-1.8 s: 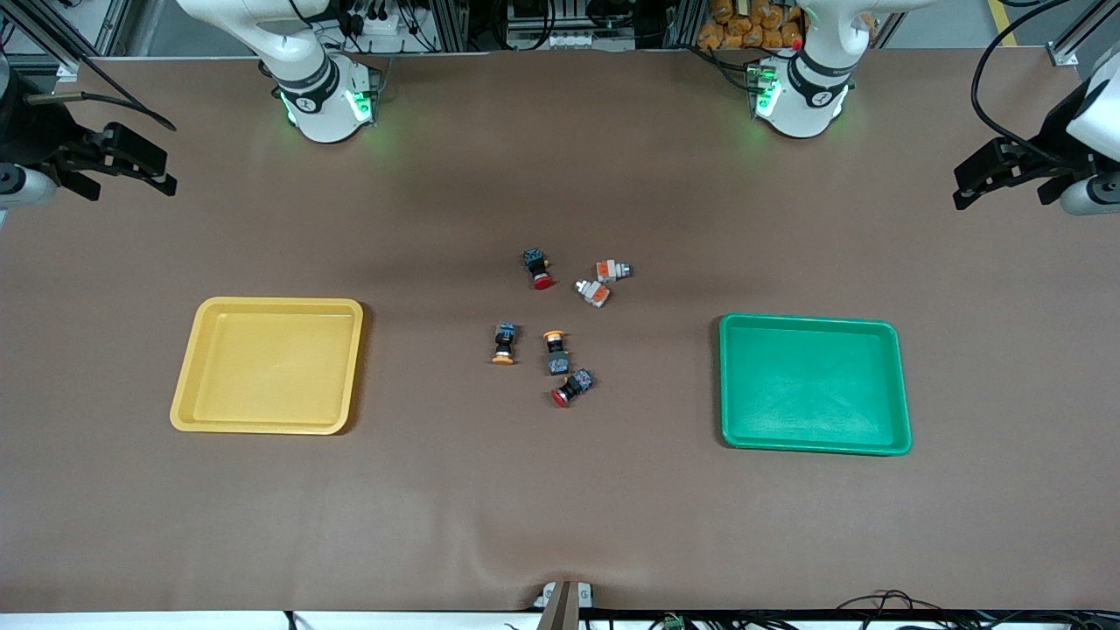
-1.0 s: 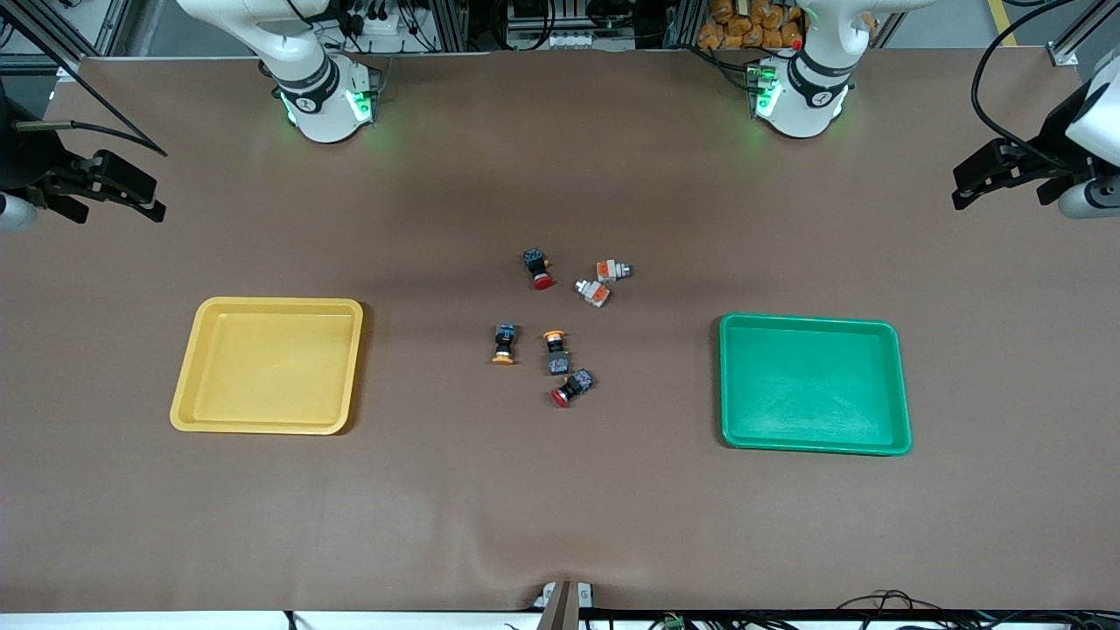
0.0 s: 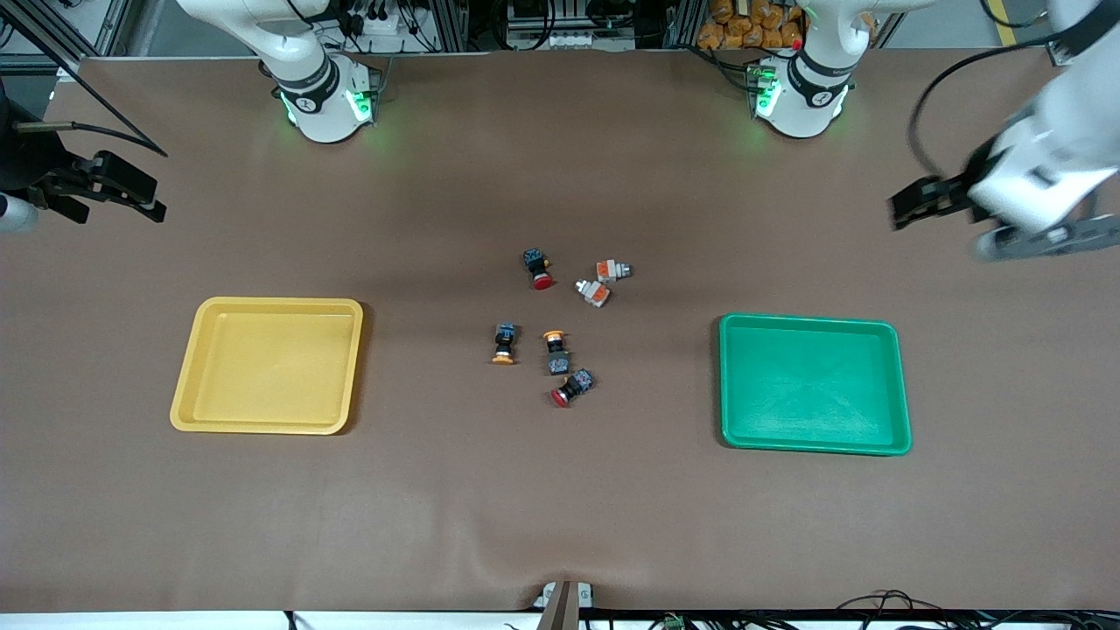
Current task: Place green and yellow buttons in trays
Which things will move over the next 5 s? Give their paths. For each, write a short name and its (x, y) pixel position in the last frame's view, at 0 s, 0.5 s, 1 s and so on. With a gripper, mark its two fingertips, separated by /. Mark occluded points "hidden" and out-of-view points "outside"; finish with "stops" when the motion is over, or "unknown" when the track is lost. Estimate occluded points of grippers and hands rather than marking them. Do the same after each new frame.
robot's left gripper: (894, 228)/(965, 219) (759, 266)/(818, 260) (703, 259)/(754, 250) (636, 249)/(681, 237) (607, 258)/(650, 248) (597, 269)/(639, 261) (592, 272)/(629, 266) (602, 284)/(631, 280) (650, 312)/(681, 302) (748, 347)/(781, 337) (793, 361)/(826, 352)
robot's right gripper: (90, 217)/(161, 215) (90, 217)/(161, 216) (107, 235)/(176, 234) (148, 271)/(211, 272) (196, 291)/(257, 287) (296, 293)/(349, 282) (363, 304)/(416, 290) (440, 324)/(492, 318) (472, 324)/(519, 321) (482, 323)/(527, 325) (494, 334)/(517, 338)

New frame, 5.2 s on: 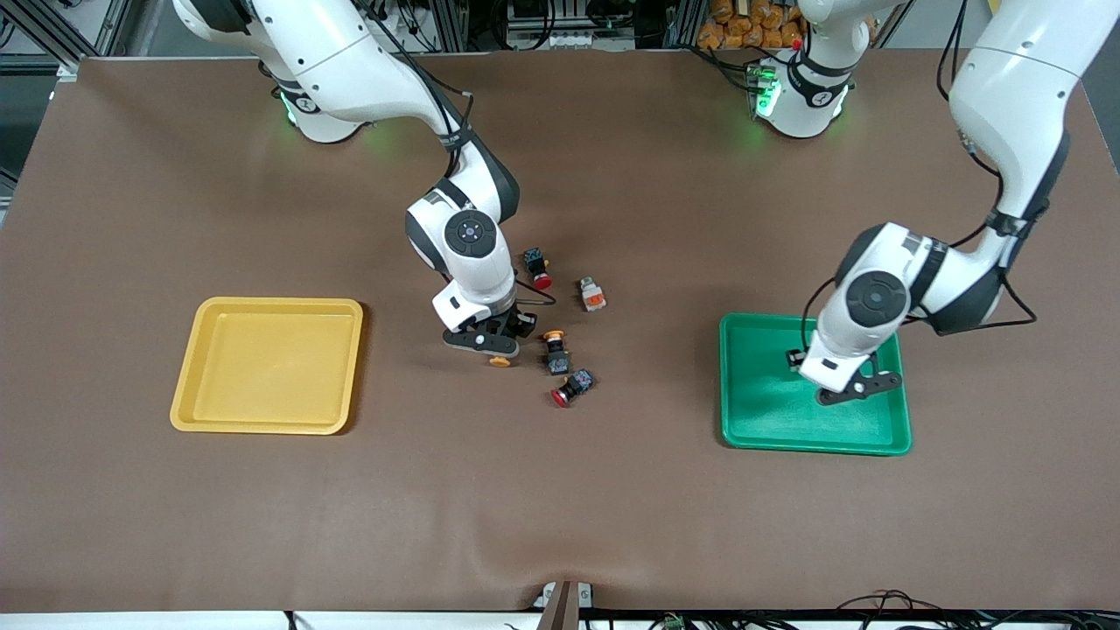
white button with orange band: (591, 294) (591, 294) (591, 294) (591, 294) (591, 294) hidden hidden hidden hidden hidden (759, 375)
yellow-capped black button: (502, 345) hidden hidden hidden (268, 378) stops
robot's left gripper: (804, 368)/(837, 359) (823, 379)/(856, 370) (824, 381)/(856, 372) (821, 377)/(853, 369) (808, 383)/(855, 372) (688, 347)/(733, 334) (593, 306)/(633, 289) (579, 304)/(607, 291) (589, 310)/(606, 302) (677, 357)/(696, 348) (753, 384)/(773, 378)
robot's right gripper: (495, 336)/(512, 339) (396, 336)/(415, 340) (271, 353)/(289, 356) (248, 355)/(281, 360) (284, 339)/(328, 346) (363, 323)/(410, 330) (362, 324)/(410, 331) (364, 324)/(412, 331) (392, 324)/(440, 327) (435, 331)/(483, 331) (510, 332)/(555, 332)

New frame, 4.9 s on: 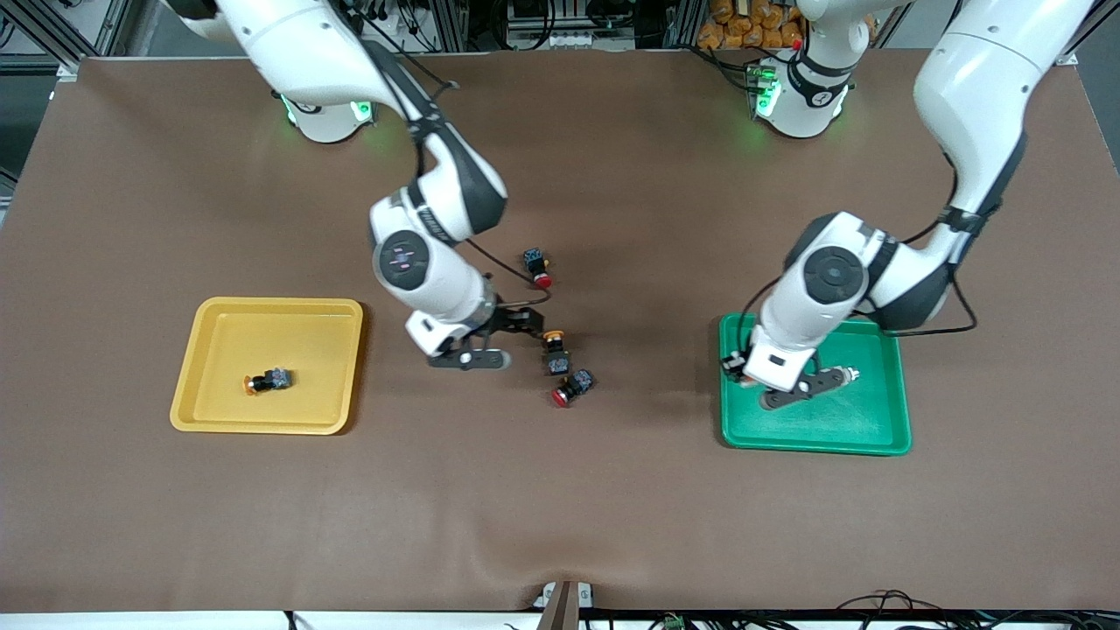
white button with orange band: (747, 373) (793, 383) (793, 383) (791, 383) (782, 383) stops
yellow-capped black button: (557, 352) (557, 352) (556, 352) (541, 350) (412, 350) (321, 352) (303, 327) stops
robot's left gripper: (738, 380)/(758, 373) (783, 389)/(803, 384) (784, 389)/(804, 384) (783, 388)/(802, 383) (771, 389)/(790, 385) (769, 391)/(795, 385) (796, 412)/(845, 401) (860, 383)/(925, 376) (877, 340)/(946, 332) (915, 279)/(990, 280) (953, 223)/(1027, 223)
robot's right gripper: (489, 332)/(536, 332) (538, 334)/(582, 334) (553, 342)/(573, 342) (536, 342)/(552, 343) (409, 330)/(426, 332) (301, 342)/(328, 339) (281, 349)/(325, 340) (201, 364)/(260, 348) (147, 355)/(214, 338) (56, 257)/(133, 240) (93, 212)/(164, 206)

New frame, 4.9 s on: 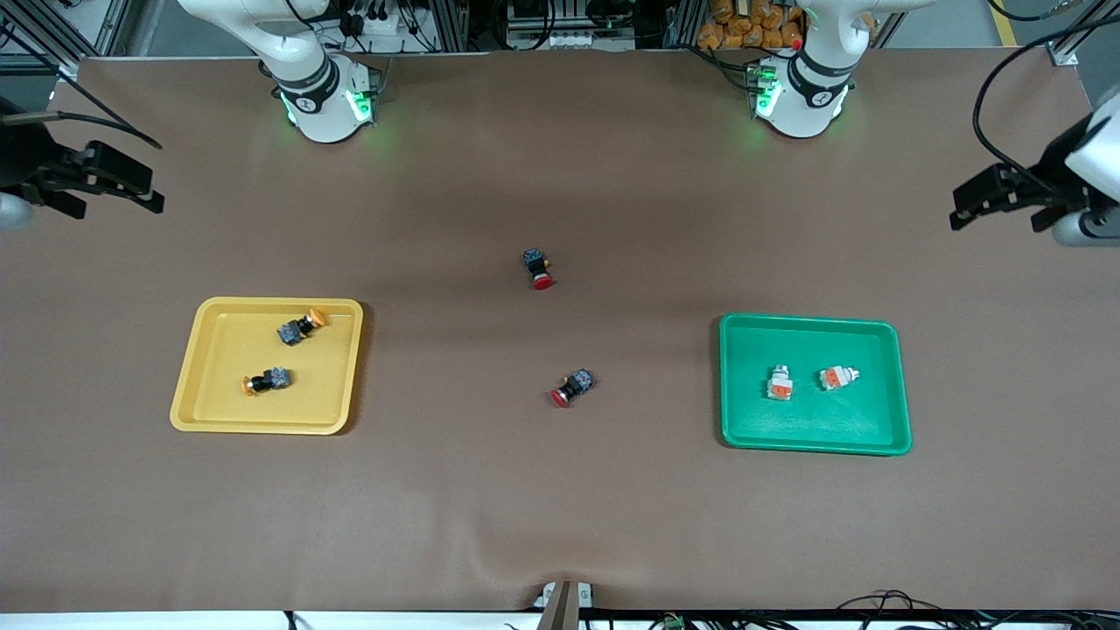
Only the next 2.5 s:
robot's left gripper: (956, 229)/(1031, 229) (925, 185)/(1000, 186) (939, 184)/(1014, 183) (940, 192)/(1016, 191) (948, 189)/(1024, 188) (949, 190)/(1025, 188)
robot's right gripper: (88, 212)/(160, 206) (96, 200)/(165, 196) (60, 201)/(136, 202) stops

